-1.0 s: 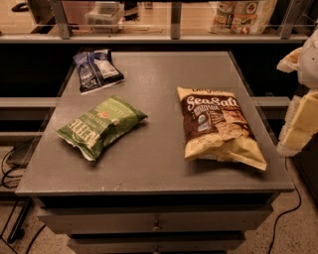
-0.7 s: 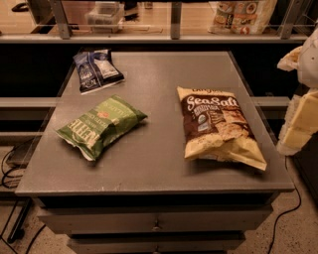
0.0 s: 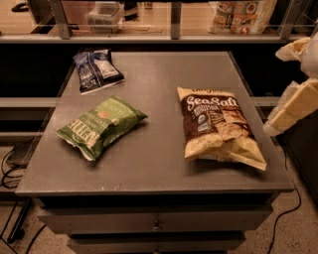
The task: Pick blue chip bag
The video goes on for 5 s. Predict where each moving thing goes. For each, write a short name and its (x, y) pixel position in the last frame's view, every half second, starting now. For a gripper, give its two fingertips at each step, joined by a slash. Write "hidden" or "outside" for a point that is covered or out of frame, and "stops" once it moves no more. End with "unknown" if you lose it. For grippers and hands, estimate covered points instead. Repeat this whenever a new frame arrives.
robot gripper: (267, 130)/(277, 54) (240, 115)/(254, 49) (237, 115)/(250, 51) (199, 111)/(207, 54) (164, 106)/(168, 54) (137, 98)/(145, 52) (114, 91)/(132, 48) (114, 92)/(134, 51) (114, 94)/(136, 54) (113, 89)/(136, 55) (108, 87)/(131, 55)

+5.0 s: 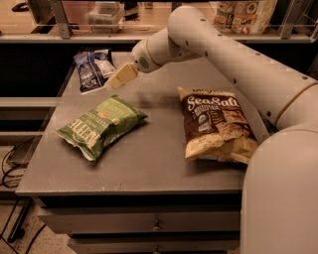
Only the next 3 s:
blue chip bag: (98, 71) (98, 71) (97, 71) (95, 72) (97, 70) (101, 68) (105, 65)
robot gripper: (108, 87)/(131, 55) (104, 86)/(126, 55) (101, 84)/(119, 59) (99, 83)/(111, 64) (100, 77)/(109, 63) (104, 70)/(111, 58) (107, 63)/(112, 54)

